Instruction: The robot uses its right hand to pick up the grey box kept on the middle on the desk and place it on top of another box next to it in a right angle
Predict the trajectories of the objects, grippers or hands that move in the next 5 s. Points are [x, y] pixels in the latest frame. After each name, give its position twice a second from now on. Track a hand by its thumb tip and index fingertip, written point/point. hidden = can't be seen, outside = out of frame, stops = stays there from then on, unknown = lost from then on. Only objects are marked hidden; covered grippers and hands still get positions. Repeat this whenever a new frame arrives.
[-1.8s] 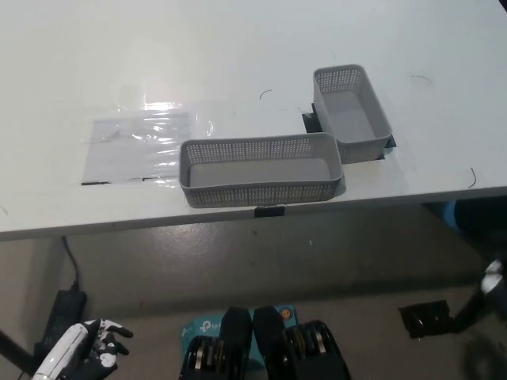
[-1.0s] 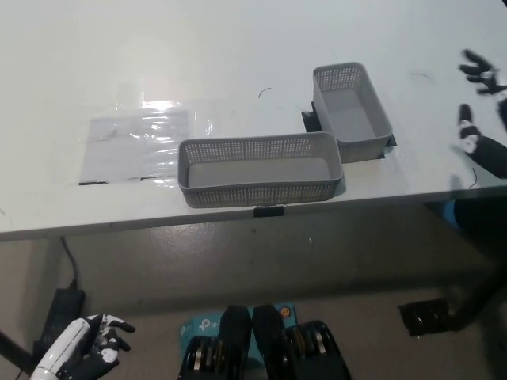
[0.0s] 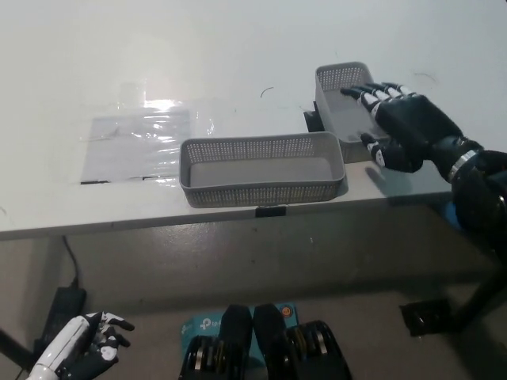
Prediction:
grey perforated plastic box: [353, 112] [353, 112] [343, 108] [344, 111] [362, 118] [377, 110] [382, 114] [390, 97] [385, 61] [295, 101] [258, 146]
left robot hand: [113, 337]/[134, 328] [113, 332]/[135, 323] [113, 328]/[135, 320] [114, 323]/[135, 316] [115, 320]/[135, 314] [117, 323]/[136, 319] [117, 324]/[137, 320] [116, 329]/[136, 324] [116, 330]/[136, 325] [119, 331]/[139, 327] [119, 327]/[138, 323]
right robot hand: [363, 135]/[341, 90] [371, 161]/[349, 123] [367, 159]/[343, 121] [362, 162]/[341, 129] [353, 166]/[341, 146] [350, 164]/[343, 147] [350, 166]/[342, 145] [349, 153]/[350, 114] [349, 101]/[347, 78] [271, 138]/[265, 117] [240, 182]/[232, 161]

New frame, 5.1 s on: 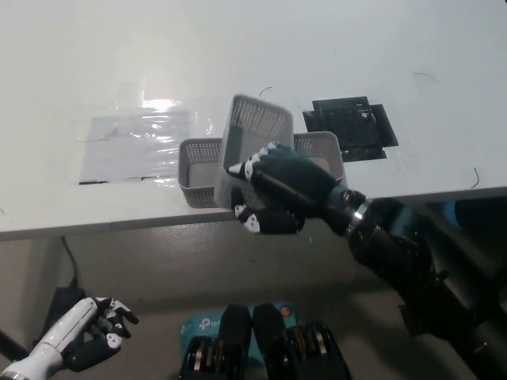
grey perforated plastic box: [253, 155] [258, 165] [257, 165] [262, 158] [269, 148] [267, 142] [269, 136] [266, 147] [269, 139] [236, 142] [236, 142]
left robot hand: [119, 326]/[138, 321] [123, 327]/[141, 324] [124, 329]/[143, 325] [124, 333]/[142, 331] [124, 340]/[143, 337] [125, 344]/[143, 341] [126, 348]/[144, 346] [126, 350]/[145, 348] [126, 352]/[146, 351] [125, 355]/[145, 353] [127, 357]/[146, 355]
right robot hand: [236, 191]/[227, 170] [242, 205]/[232, 188] [242, 212]/[231, 197] [249, 213]/[235, 199] [252, 207]/[242, 194] [252, 197]/[239, 183] [251, 178]/[239, 162] [247, 184]/[237, 166] [253, 192]/[242, 175] [265, 193]/[220, 157] [268, 192]/[223, 154]

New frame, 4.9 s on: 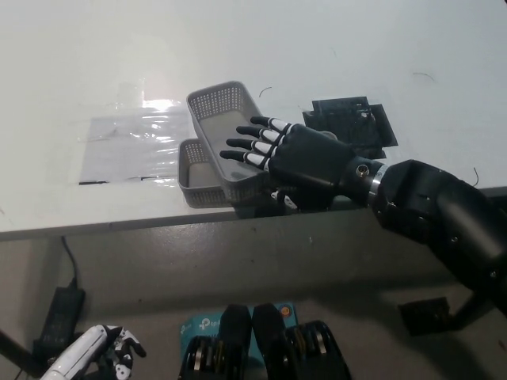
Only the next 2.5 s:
right robot hand: [265, 191]/[219, 154] [281, 199]/[235, 155] [337, 195]/[286, 121] [424, 215]/[416, 146] [474, 249]/[497, 233] [471, 297]/[486, 281]

